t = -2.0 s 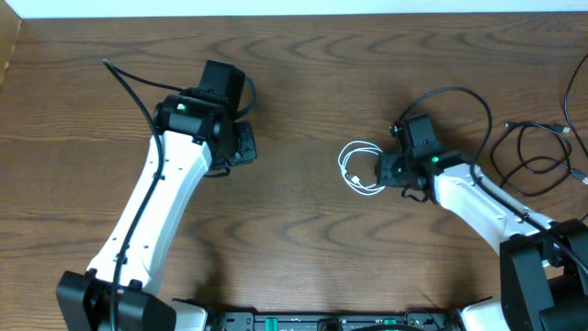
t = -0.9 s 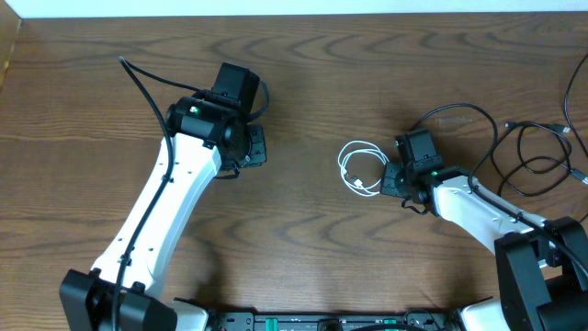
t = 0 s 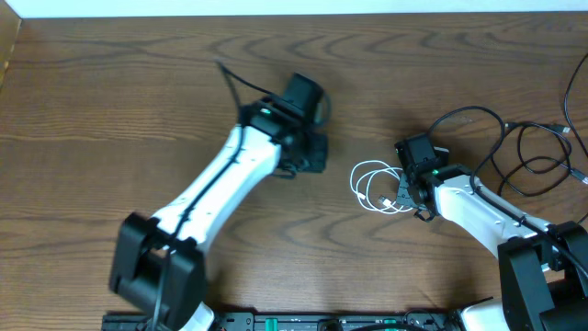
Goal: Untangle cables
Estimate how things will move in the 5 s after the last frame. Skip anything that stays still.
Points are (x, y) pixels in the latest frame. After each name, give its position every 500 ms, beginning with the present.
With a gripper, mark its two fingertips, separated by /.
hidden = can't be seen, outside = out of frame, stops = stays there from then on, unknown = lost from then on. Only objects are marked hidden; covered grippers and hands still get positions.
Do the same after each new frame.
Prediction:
white USB cable: (379, 188) (379, 188) (379, 188) (379, 188) (379, 188) (378, 188) (369, 187) (357, 182) (354, 174) (360, 172) (374, 186)
robot's left gripper: (308, 164)/(322, 164) (339, 171)/(353, 173) (344, 173)/(358, 175) (348, 174)/(364, 179) (348, 175)/(365, 180) (335, 180)/(351, 186) (297, 172)/(311, 176) (263, 168)/(270, 169) (254, 160)/(255, 160) (260, 141)/(262, 140) (295, 155)/(297, 155)
robot's right gripper: (421, 196)/(421, 196) (421, 196)/(421, 196) (421, 196)/(421, 196) (421, 196)/(421, 196) (421, 196)/(421, 196) (421, 196)/(421, 196) (441, 208)/(441, 208) (470, 212)/(470, 212) (478, 214)/(478, 214) stops

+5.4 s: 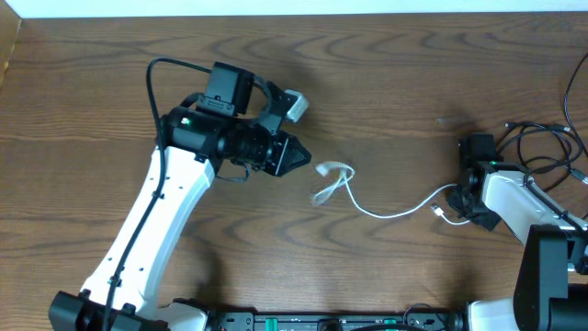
white USB cable: (384, 196) (383, 190) (382, 183) (381, 182) (381, 182) (385, 183) (384, 185) (379, 187) (379, 196) (380, 210) (380, 213)
robot's left gripper: (305, 158)/(309, 159) (280, 147)/(287, 149) (272, 151)/(285, 153) (288, 134)/(311, 141) (311, 143)/(334, 155) (323, 151)/(324, 152) (360, 150)/(361, 151) (356, 160)/(357, 161) (374, 181)/(383, 187) (321, 148)/(338, 154) (283, 154)/(300, 158)
robot's right gripper: (477, 214)/(477, 214) (477, 214)/(477, 214) (476, 211)/(476, 211) (474, 209)/(474, 209) (474, 209)/(474, 209) (474, 209)/(474, 209) (411, 184)/(439, 194) (390, 181)/(416, 189) (408, 189)/(441, 198) (408, 179)/(444, 187) (372, 196)/(401, 194)

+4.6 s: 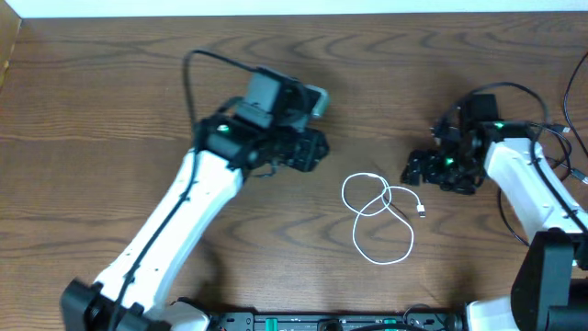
white USB cable: (380, 213) (380, 213) (380, 213) (382, 211) (379, 207) (387, 188) (388, 174) (381, 177) stops
robot's left gripper: (307, 146)/(324, 152) (283, 155)/(300, 158) (281, 158)/(299, 161) stops
robot's right gripper: (400, 180)/(436, 187) (371, 194)/(399, 192) (378, 194)/(398, 196) (382, 199)/(388, 200) (381, 191)/(381, 191) (418, 132)/(418, 132) (411, 131)/(411, 131) (382, 135)/(383, 135) (363, 155)/(380, 151) (362, 148)/(384, 142) (367, 160)/(389, 153)

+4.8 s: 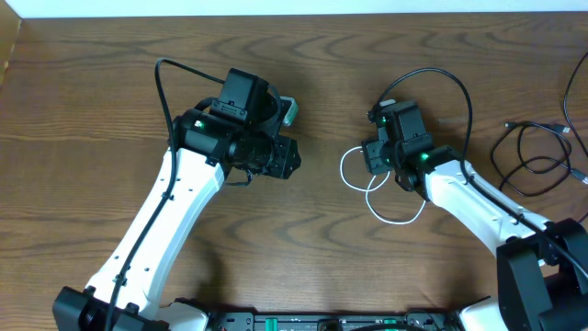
white USB cable: (382, 179) (382, 182) (382, 185) (383, 186) (385, 186) (387, 187) (448, 156) (509, 125) (539, 124) (548, 142) (550, 145)
robot's left gripper: (281, 160)/(298, 164) (281, 160)/(298, 164) (281, 160)/(298, 164) (281, 160)/(298, 164) (281, 160)/(298, 164) (281, 160)/(298, 164) (281, 160)/(298, 163) (281, 160)/(298, 164) (281, 160)/(298, 164) (281, 160)/(298, 164) (248, 145)/(274, 148)
robot's right gripper: (365, 149)/(388, 143) (371, 162)/(385, 157) (374, 165)/(384, 163) (376, 168)/(384, 166) (380, 166)/(386, 166) (385, 167)/(385, 167) (409, 155)/(409, 155) (550, 87)/(550, 87) outside outside (521, 94)/(568, 116)

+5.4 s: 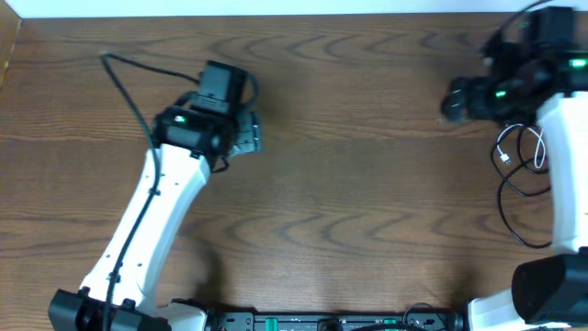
robot's left gripper: (209, 139)/(247, 133) (180, 192)/(227, 180) (175, 204)/(222, 192) (161, 225)/(210, 215) stops
robot's right gripper: (439, 110)/(487, 111) (409, 162)/(454, 161) (418, 163)/(466, 162) (441, 184)/(496, 181) (440, 205)/(495, 203) (442, 207)/(497, 205) (446, 200)/(503, 195) (453, 189)/(513, 183) (450, 174)/(508, 171) (435, 187)/(488, 183) (431, 189)/(484, 182)

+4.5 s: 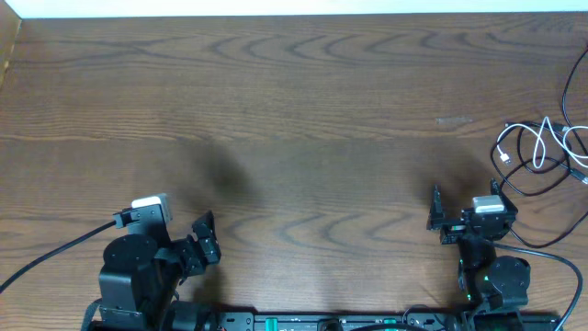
robot's left gripper: (161, 225)/(210, 215) (161, 226)/(210, 216) (161, 226)/(210, 216) (161, 226)/(210, 216) (160, 230)/(208, 219) (166, 206)/(208, 196) (164, 183)/(208, 177) (169, 189)/(214, 186) stops

